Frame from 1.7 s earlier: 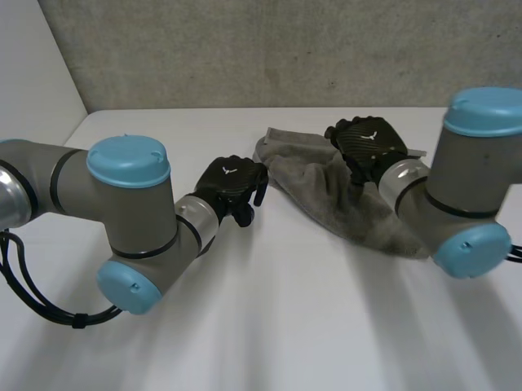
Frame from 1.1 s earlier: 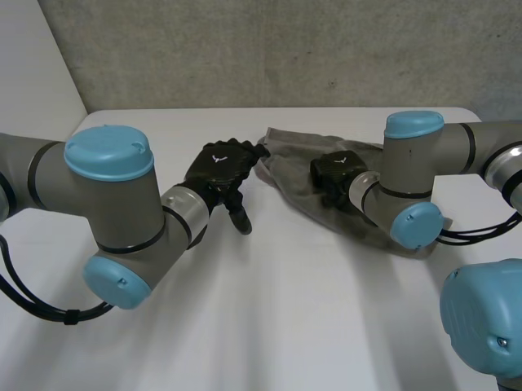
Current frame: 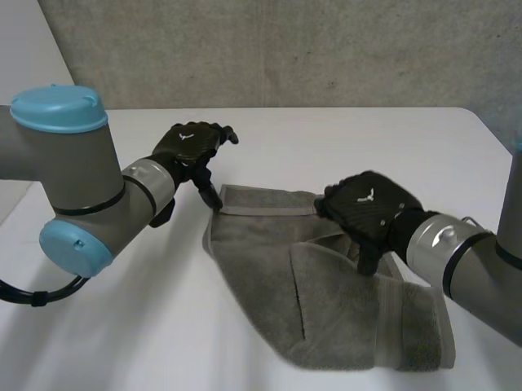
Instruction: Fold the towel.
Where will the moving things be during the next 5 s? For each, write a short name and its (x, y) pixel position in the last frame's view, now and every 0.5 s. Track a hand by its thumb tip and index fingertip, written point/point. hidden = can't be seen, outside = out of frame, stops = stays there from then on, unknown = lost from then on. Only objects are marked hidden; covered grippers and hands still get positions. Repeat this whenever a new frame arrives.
gray towel: (325, 275) (327, 274) (330, 270) (334, 265) (340, 262) (329, 215) (279, 72) (294, 146) (285, 186) (272, 220) (261, 218)
left robot hand: (218, 206)/(236, 142) (207, 241)/(236, 189) (202, 256)/(232, 216) (201, 259)/(227, 228) (203, 246)/(225, 225) (197, 195)/(217, 176) (163, 65)/(175, 49) (147, 123)/(160, 99) (152, 159)/(165, 135) (164, 188)/(173, 167) (155, 182)/(163, 162)
right robot hand: (366, 271)/(319, 212) (339, 282)/(303, 229) (338, 271)/(312, 228) (352, 247)/(336, 213) (367, 235)/(350, 204) (372, 184)/(353, 160) (392, 51)/(375, 34) (404, 93)/(383, 60) (376, 116)/(357, 87) (327, 169)/(309, 141) (300, 202)/(281, 170)

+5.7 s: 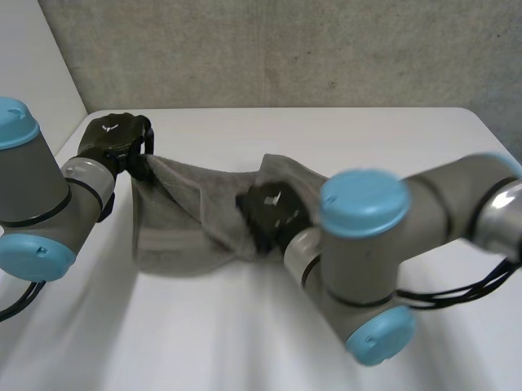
gray towel: (245, 214) (255, 174) (252, 128) (259, 162) (277, 204) (282, 207) (282, 206) (284, 207) (286, 209) (292, 207) (296, 210)
left robot hand: (143, 174)/(149, 156) (156, 128)/(164, 110) (159, 94)/(168, 76) (172, 194)/(189, 167) (195, 253)/(216, 222) (204, 240)/(224, 211) (202, 237)/(222, 208) (197, 237)/(217, 207) (195, 239)/(216, 208) (187, 243)/(208, 205) (182, 234)/(208, 198)
right robot hand: (262, 249)/(242, 210) (312, 147)/(293, 113) (341, 100)/(317, 70) (355, 186)/(326, 160) (378, 226)/(344, 179) (356, 256)/(324, 191) (350, 255)/(327, 189) (382, 241)/(366, 189) (398, 263)/(382, 225) (426, 244)/(410, 209) (439, 231)/(423, 197)

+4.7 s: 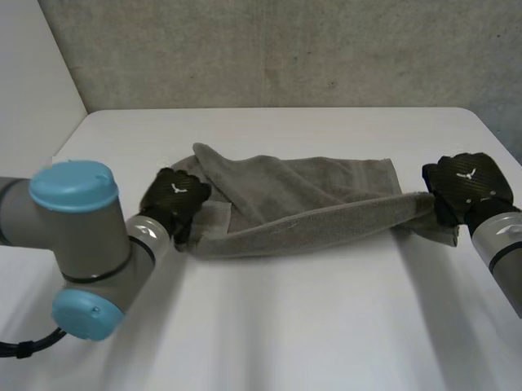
gray towel: (295, 205) (296, 213) (296, 213) (296, 213) (296, 213) (296, 213) (291, 212) (284, 208) (242, 71) (247, 160) (251, 190)
left robot hand: (181, 246)/(203, 203) (183, 226)/(212, 195) (197, 236)/(229, 201) (200, 240)/(234, 205) (201, 237)/(229, 207) (198, 225)/(217, 209) (164, 206)/(180, 189) (110, 176)/(125, 157) outside (135, 169)/(146, 152) (141, 196)/(152, 166)
right robot hand: (445, 222)/(430, 187) (435, 237)/(419, 204) (435, 243)/(418, 209) (434, 245)/(417, 211) (432, 247)/(415, 213) (432, 247)/(415, 213) (436, 216)/(412, 184) (441, 166)/(408, 135) outside (372, 166)/(352, 136) (382, 192)/(358, 156)

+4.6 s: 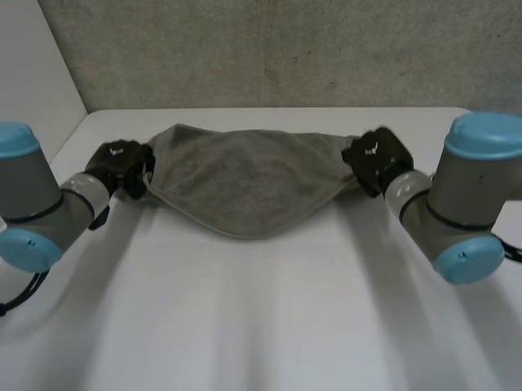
gray towel: (247, 175) (252, 194) (257, 213) (261, 228) (261, 228) (289, 227) (287, 229) (272, 233) (270, 236) (279, 240) (286, 248)
left robot hand: (139, 194)/(150, 175) (142, 197)/(152, 164) (144, 200)/(155, 153) (142, 201)/(152, 140) (128, 203)/(140, 133) (141, 216)/(153, 150) (143, 211)/(154, 143) (158, 213)/(172, 140) (189, 223)/(209, 148) (192, 222)/(212, 144) (194, 205)/(208, 124)
right robot hand: (372, 192)/(349, 162) (384, 192)/(360, 155) (396, 191)/(372, 148) (411, 200)/(384, 148) (423, 251)/(394, 198) (474, 236)/(449, 198) (371, 194)/(342, 158) (301, 217)/(271, 181) (343, 271)/(317, 236) (353, 271)/(329, 237) (306, 234)/(276, 194)

